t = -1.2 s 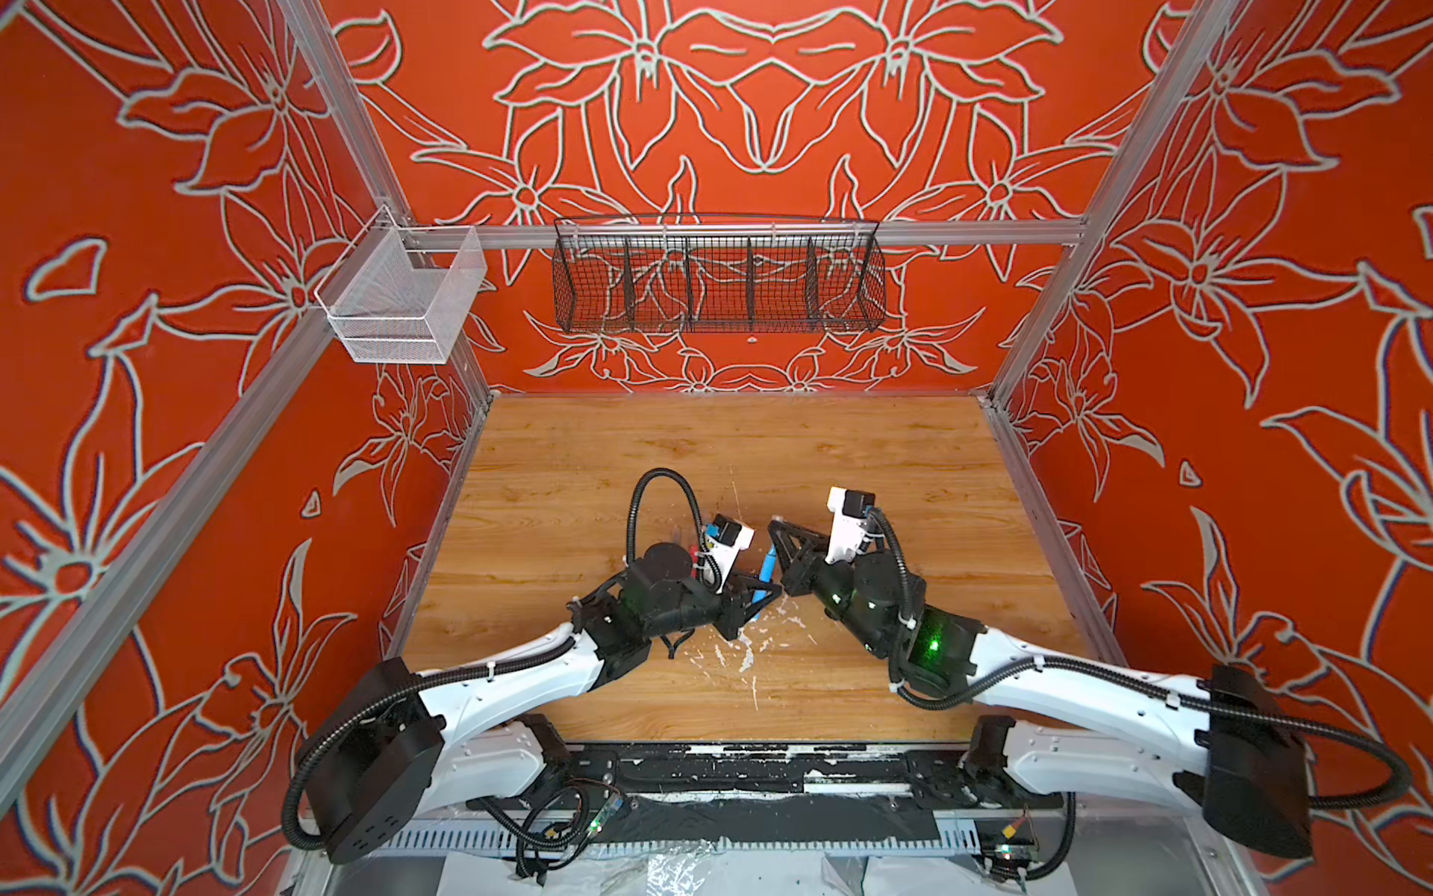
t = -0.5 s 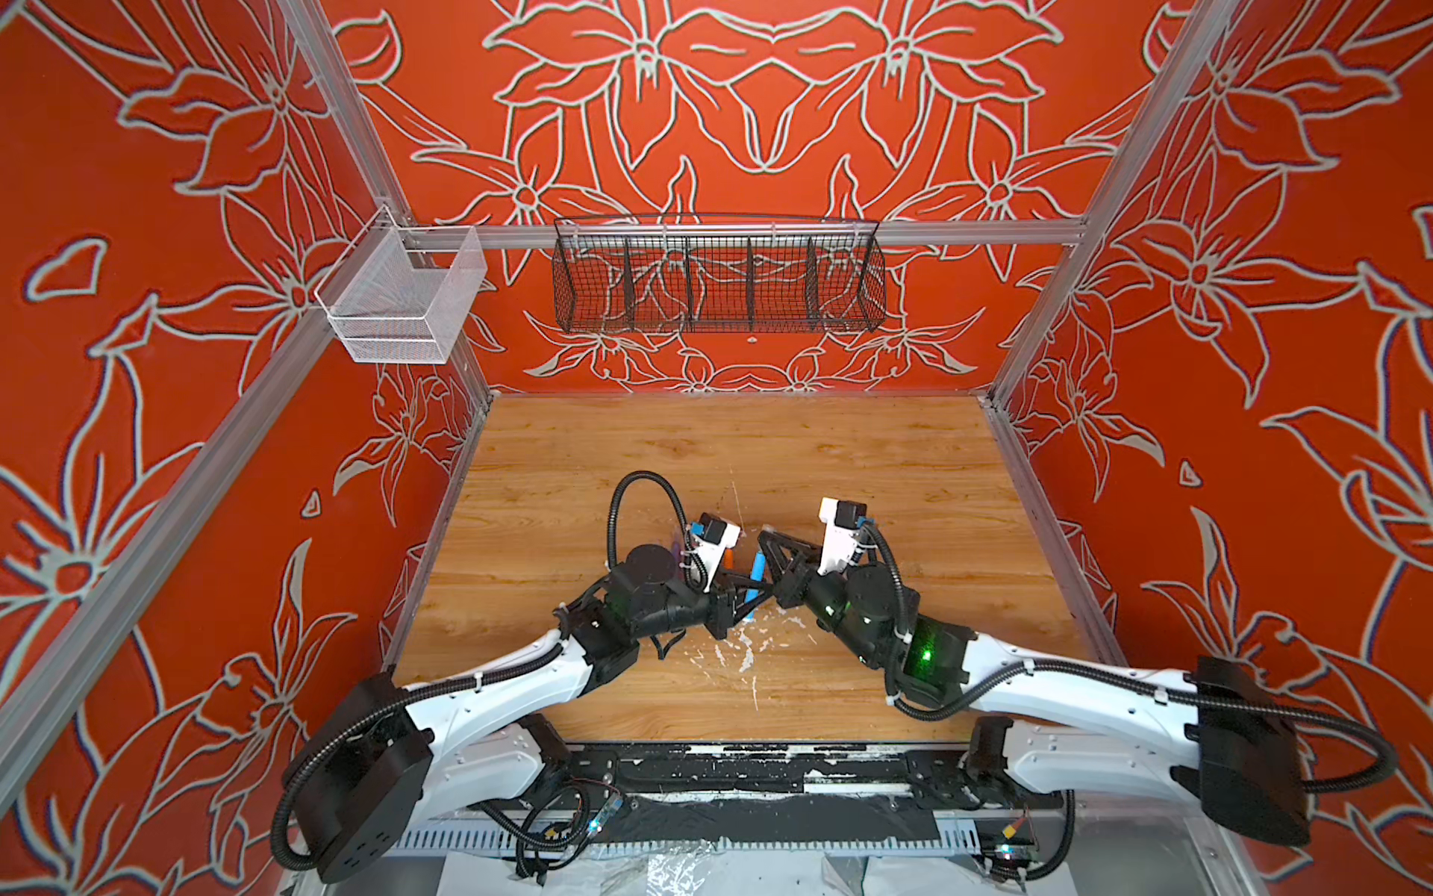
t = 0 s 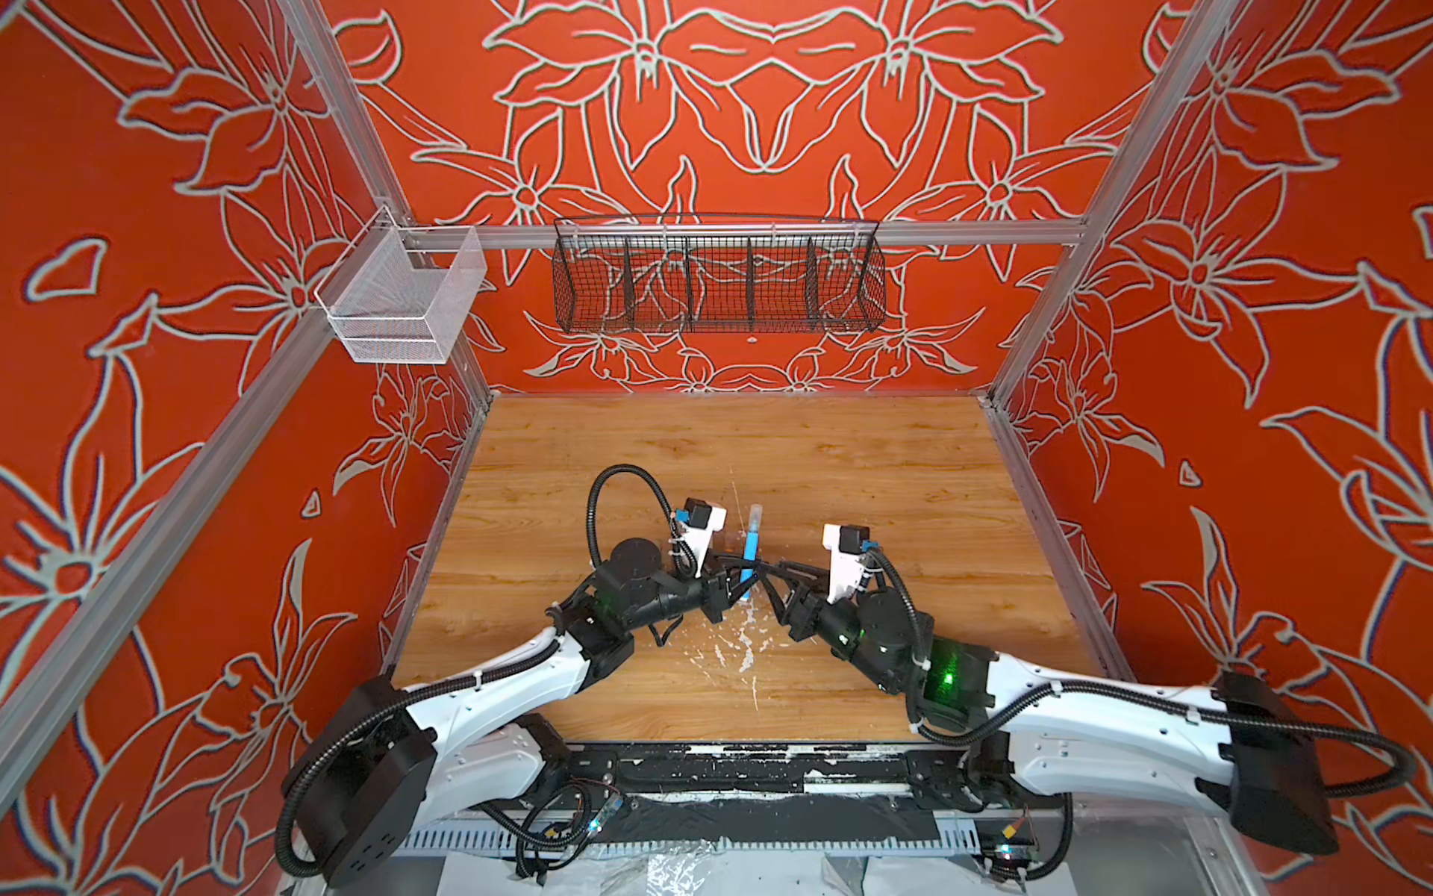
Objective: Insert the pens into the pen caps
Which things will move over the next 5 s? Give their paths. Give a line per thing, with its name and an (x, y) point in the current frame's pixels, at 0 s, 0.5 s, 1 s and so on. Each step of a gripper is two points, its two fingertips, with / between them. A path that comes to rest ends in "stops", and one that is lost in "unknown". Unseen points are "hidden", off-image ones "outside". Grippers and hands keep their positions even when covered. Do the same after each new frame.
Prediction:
blue pen: (750, 556) (755, 558) (761, 571) (761, 571) (763, 578) (769, 577) (772, 573) (750, 537) (731, 505) (752, 564) hidden
clear pen cap: (755, 517) (761, 522) (775, 535) (775, 535) (778, 543) (786, 546) (791, 543) (760, 504) (731, 473) (755, 535) hidden
robot's left gripper: (762, 564)/(766, 567) (766, 567)/(769, 571) (774, 576)/(778, 580) (772, 577)/(776, 582) (768, 584)/(772, 588) (780, 570)/(785, 574) (776, 570)/(780, 575) (771, 565)/(775, 569) (744, 515)/(750, 517) (759, 584)/(765, 585) (768, 597)/(774, 598)
robot's right gripper: (759, 568)/(777, 564) (778, 515)/(802, 512) (755, 514)/(775, 511) (756, 512)/(762, 511) (758, 525)/(763, 524) (779, 516)/(784, 516) (776, 524)/(781, 524) (767, 521)/(773, 521) (789, 562)/(822, 554) (861, 534)/(915, 541) (886, 539)/(948, 548)

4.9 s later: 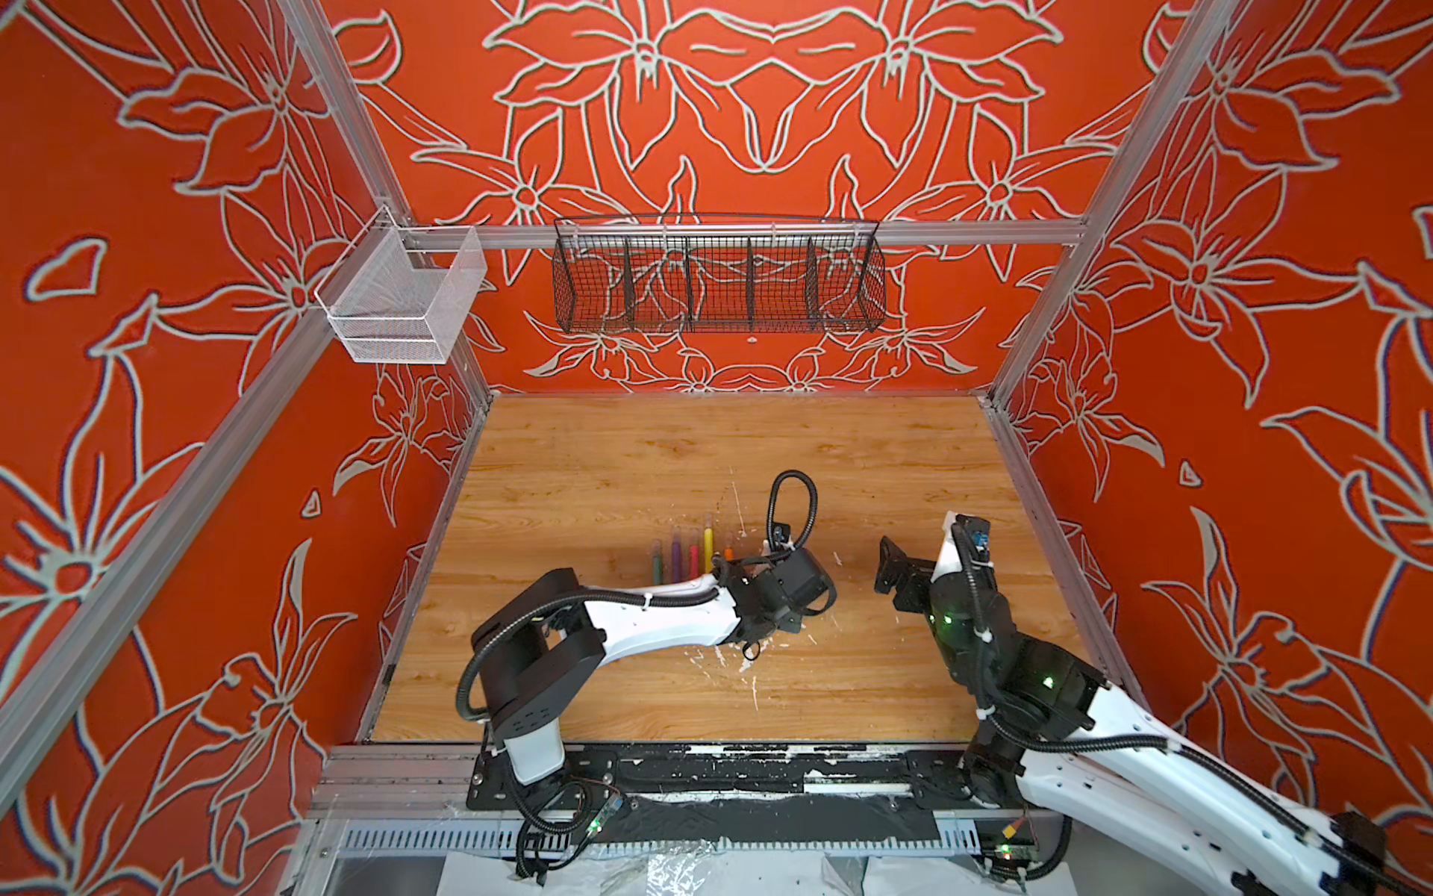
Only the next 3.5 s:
robot's left gripper: (773, 593)/(779, 595) (757, 597)/(763, 599) (746, 596)/(762, 601) (681, 505)/(724, 507) (523, 561)/(578, 548) (518, 559)/(572, 542) (528, 547)/(583, 533) (540, 540)/(592, 531)
robot's right gripper: (884, 539)/(946, 548) (898, 538)/(960, 549) (885, 544)/(946, 553) (885, 526)/(938, 533) (863, 514)/(924, 508) (909, 530)/(968, 533) stops

